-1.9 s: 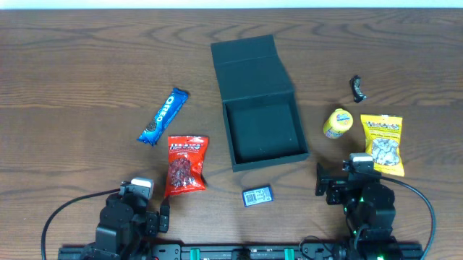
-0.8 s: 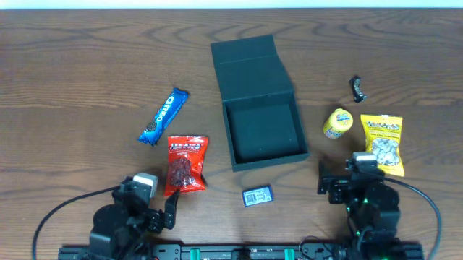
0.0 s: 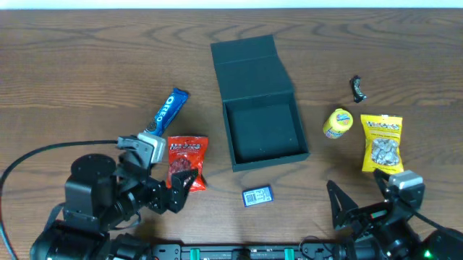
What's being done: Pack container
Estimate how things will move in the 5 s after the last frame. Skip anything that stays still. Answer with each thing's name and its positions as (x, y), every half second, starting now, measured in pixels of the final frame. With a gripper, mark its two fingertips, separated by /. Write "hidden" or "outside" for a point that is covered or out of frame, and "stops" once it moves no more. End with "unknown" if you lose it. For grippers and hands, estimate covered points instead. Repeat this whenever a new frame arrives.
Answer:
red candy bag: (186, 165) (186, 165) (186, 165) (186, 165) (186, 165) (187, 165) (186, 165) (184, 160) (192, 141) (226, 130) (246, 125)
robot's left gripper: (162, 155)/(196, 171) (154, 165)/(189, 164) (162, 161)/(196, 158) (165, 169)/(197, 167) (164, 174)/(196, 171) (167, 171)/(195, 168) (176, 170)/(186, 168) (181, 166)/(182, 166) (190, 146)/(190, 146) (241, 125)/(242, 124) (249, 132)/(250, 132)
robot's right gripper: (330, 182)/(372, 170) (330, 180)/(370, 183) (326, 168)/(365, 175) (327, 161)/(367, 169) (327, 160)/(367, 168) (327, 160)/(367, 168) (327, 160)/(367, 167) (330, 160)/(370, 167) (330, 155)/(370, 162) stops

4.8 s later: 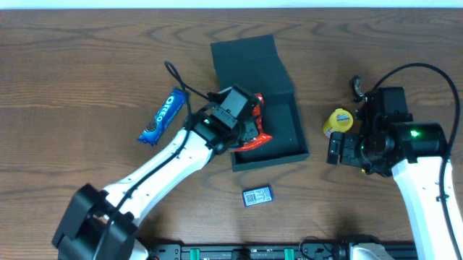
red candy bag: (246, 123) (245, 130) (245, 135) stops
robot's left gripper: (246, 129)/(247, 129) (244, 138)/(250, 136) (243, 137)/(255, 132) (202, 115)/(243, 117) (166, 128)/(207, 129) (164, 128)/(206, 131) stops
robot's right gripper: (331, 153)/(371, 160) (331, 153)/(371, 160) (331, 152)/(371, 160) (358, 145)/(399, 161) (407, 140)/(445, 166) (386, 132)/(424, 144) (370, 143)/(403, 154) (370, 142)/(402, 153) (369, 142)/(401, 153) (377, 145)/(393, 150) (382, 146)/(388, 148)

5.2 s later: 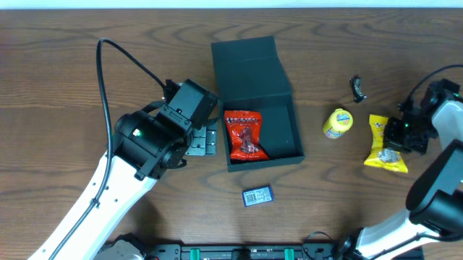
yellow candy bag: (387, 144) (385, 118) (357, 112) (312, 117) (276, 122) (275, 125) (275, 130) stops
robot's left gripper: (162, 131)/(204, 133) (161, 131)/(203, 134) (160, 131)/(202, 135) (158, 134)/(200, 138) (157, 134)/(199, 138) (158, 134)/(200, 138) (151, 131)/(193, 135) (156, 119)/(195, 129) (136, 112)/(171, 119) (148, 114)/(179, 122) (150, 112)/(180, 120)
robot's right gripper: (386, 145)/(386, 146) (397, 126)/(397, 126) (321, 113)/(321, 113) (282, 120)/(282, 120) (274, 124)/(274, 124) (272, 125)/(281, 126) (255, 125)/(288, 126) (284, 113)/(325, 110) (318, 131)/(365, 128) stops

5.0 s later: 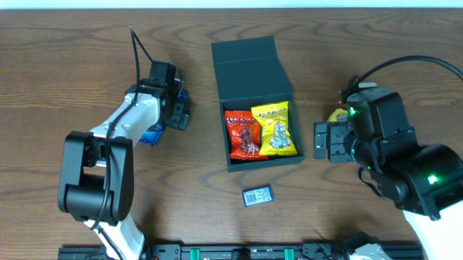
blue Oreo pack: (163, 116) (163, 116) (164, 117) (165, 117) (170, 113) (207, 105) (258, 113) (279, 122) (284, 123) stops
robot's left gripper: (150, 112)/(180, 120) (153, 114)/(174, 119) (157, 116)/(169, 118) (160, 116)/(166, 117) (166, 121)/(172, 121) (196, 97)/(202, 97) (268, 112)/(274, 112) (274, 112)/(279, 109) (278, 120)/(283, 118) (285, 124)/(290, 121) (283, 125)/(288, 122)
robot's right gripper: (316, 130)/(362, 127) (314, 130)/(360, 127) (314, 131)/(360, 128) (315, 131)/(361, 128) (317, 130)/(364, 127) (332, 125)/(379, 126) (338, 126)/(386, 129) stops

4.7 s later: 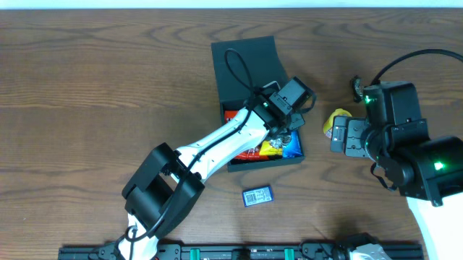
robot's left gripper: (285, 124)/(290, 121) (280, 126)/(290, 121) (279, 125)/(296, 117) (228, 91)/(270, 92) (126, 100)/(172, 94) (124, 98)/(170, 96) (128, 98)/(173, 96) (128, 96)/(174, 94) stops
robot's right gripper: (338, 128)/(386, 130) (338, 128)/(386, 131) (338, 128)/(386, 130) (339, 125)/(387, 128) (319, 130)/(358, 136) (325, 134)/(359, 145) (318, 125)/(351, 132) (317, 122)/(350, 128) (321, 117)/(354, 123) (323, 116)/(347, 120) (326, 116)/(344, 119)

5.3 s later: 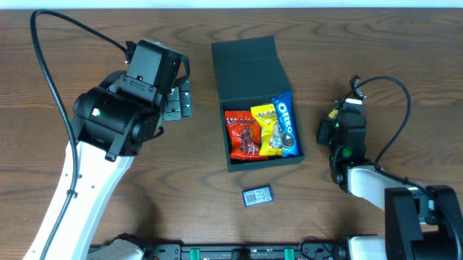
yellow Mentos bottle: (338, 123) (341, 127) (321, 133) (284, 141) (253, 143) (243, 149) (242, 151) (241, 149) (238, 149) hidden hidden
robot's left gripper: (131, 96)/(176, 93) (131, 97)/(176, 94) (130, 98)/(175, 97) (127, 110)/(173, 110) (128, 116)/(173, 116) (128, 116)/(173, 116) (128, 116)/(174, 117) (128, 118)/(173, 118) (128, 118)/(173, 118) (133, 119)/(177, 122) (198, 137)/(236, 150)
robot's right gripper: (326, 116)/(344, 119) (326, 119)/(345, 122) (340, 119)/(362, 122) (276, 136)/(292, 136) (240, 136)/(258, 136) (232, 147)/(250, 146) (231, 148)/(249, 144) (226, 150)/(260, 143) (223, 144)/(259, 138) (256, 147)/(296, 137) (320, 130)/(368, 134)

